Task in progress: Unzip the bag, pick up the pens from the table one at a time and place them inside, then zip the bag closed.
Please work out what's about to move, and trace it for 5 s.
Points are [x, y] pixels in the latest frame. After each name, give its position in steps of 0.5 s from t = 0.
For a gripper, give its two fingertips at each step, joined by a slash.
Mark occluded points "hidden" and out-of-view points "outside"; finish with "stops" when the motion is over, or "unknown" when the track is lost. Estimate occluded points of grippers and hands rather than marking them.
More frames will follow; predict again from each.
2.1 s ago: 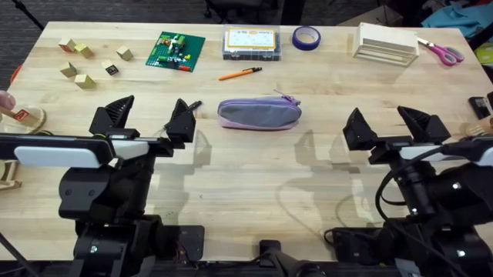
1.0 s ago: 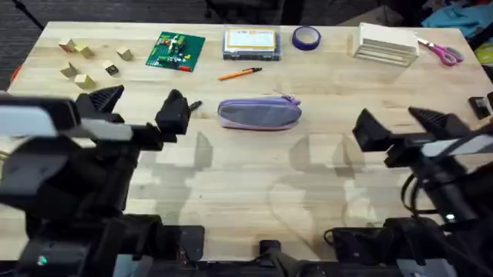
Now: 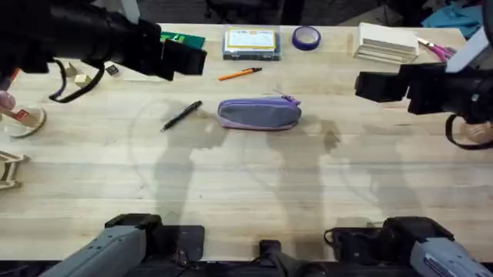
robot's left gripper: [155, 43]/[197, 56] [177, 54]/[203, 91] [211, 63]/[221, 101] [225, 78]/[230, 109] [230, 80]/[234, 110] [240, 92]/[242, 120] [237, 105]/[237, 107] stops
robot's right gripper: [361, 78]/[402, 77] [359, 77]/[400, 76] [359, 75]/[400, 74] [361, 70]/[402, 68] [361, 70]/[402, 68] [361, 70]/[402, 68] [360, 71]/[401, 69] [342, 52]/[376, 56] [303, 60]/[334, 62] [280, 86]/[308, 86] [270, 93]/[297, 91]

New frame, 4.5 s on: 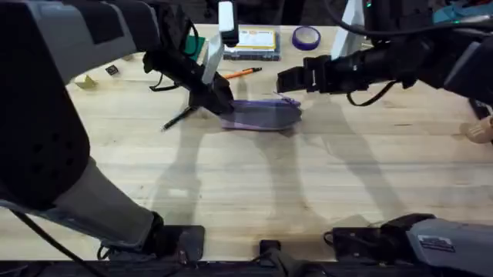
robot's left gripper: [237, 106]/[237, 107] [237, 106]/[237, 107] [237, 107]/[237, 107] [237, 107]/[237, 107] [237, 107]/[237, 107] [234, 106]/[234, 106] [233, 106]/[233, 107] [234, 107]/[234, 107] [234, 106]/[234, 106] [235, 92]/[237, 120] [228, 90]/[231, 118]
robot's right gripper: [280, 86]/[308, 86] [270, 93]/[297, 91] [279, 96]/[287, 96] [283, 97]/[284, 97] [277, 92]/[277, 92] [252, 83]/[252, 83] [221, 91]/[221, 91] [219, 88]/[237, 85] [239, 85]/[263, 79] [249, 88]/[273, 76] [260, 99]/[282, 80]

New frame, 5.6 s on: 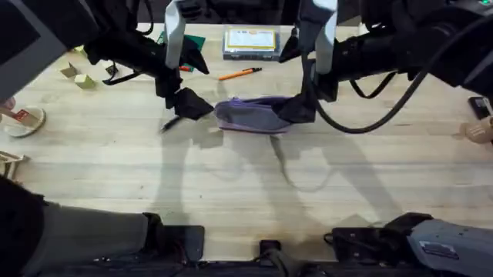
robot's left gripper: [210, 71]/[217, 104] [210, 71]/[217, 104] [210, 71]/[217, 104] [207, 60]/[215, 98] [208, 60]/[215, 98] [208, 60]/[215, 98] [207, 58]/[215, 97] [203, 59]/[212, 96] [177, 53]/[200, 81] [162, 65]/[192, 85] [159, 65]/[189, 88]
robot's right gripper: [270, 102]/[278, 60] [273, 93]/[276, 71] [272, 88]/[272, 88] [266, 100]/[266, 100] [259, 108]/[259, 108] [258, 124]/[259, 93] [258, 123]/[259, 91] [257, 101]/[266, 61] [270, 91]/[289, 50] [286, 82]/[315, 42] [287, 81]/[316, 42]

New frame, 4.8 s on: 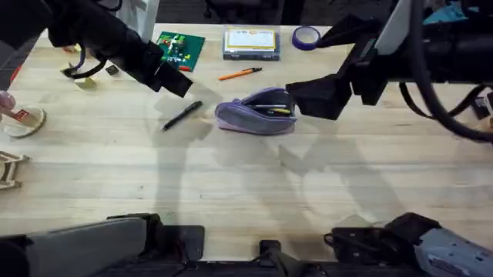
black pen: [182, 115] [182, 115] [182, 115] [182, 115] [182, 115] [187, 117] [184, 94] [204, 82] [243, 90] [282, 98] [283, 104]
robot's left gripper: [153, 64]/[184, 84] [170, 79]/[197, 101] [176, 92]/[201, 114] [180, 99]/[203, 119] [183, 106]/[204, 125] [195, 114]/[201, 118] [193, 104]/[193, 104] [214, 58]/[214, 58] [287, 68]/[287, 68] [314, 87]/[314, 87] [284, 101]/[284, 101]
robot's right gripper: [287, 81]/[316, 41] [287, 81]/[316, 42] [287, 81]/[316, 41] [287, 81]/[316, 41] [287, 81]/[316, 41] [287, 81]/[316, 41] [287, 81]/[316, 41] [290, 83]/[320, 44] [340, 94]/[385, 48] [360, 87]/[414, 43] [360, 85]/[415, 42]

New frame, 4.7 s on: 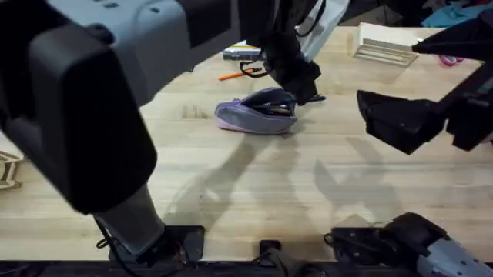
black pen: [298, 102] [272, 105] [267, 107] stops
robot's left gripper: [307, 97]/[307, 97] [272, 98]/[272, 98] [262, 94]/[278, 112] [260, 92]/[280, 114] [263, 54]/[285, 79] [235, 37]/[260, 57] [235, 26]/[259, 48] [237, 47]/[258, 66] [233, 62]/[252, 79] [228, 63]/[247, 80] [233, 73]/[243, 80]

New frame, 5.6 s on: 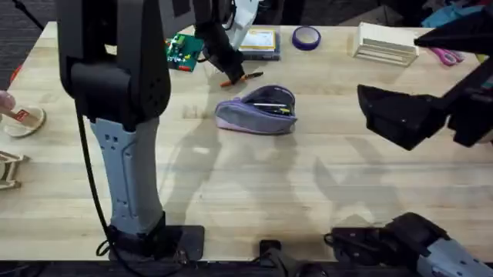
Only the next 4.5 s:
orange pen: [241, 79] [246, 72] [252, 66] [251, 58] [246, 52] [238, 77] [270, 69] [285, 81] [279, 99] [268, 111]
robot's left gripper: [238, 77]/[238, 77] [240, 71]/[240, 71] [249, 65]/[249, 65] [246, 57]/[246, 57] [241, 48]/[241, 48] [230, 74]/[230, 74] [263, 64]/[264, 64] [279, 82]/[279, 82] [277, 94]/[277, 94] [256, 105]/[257, 106]
robot's right gripper: [361, 81]/[417, 36] [361, 81]/[417, 36] [361, 82]/[417, 36] [361, 83]/[417, 34] [362, 82]/[418, 34] [362, 77]/[421, 27] stops

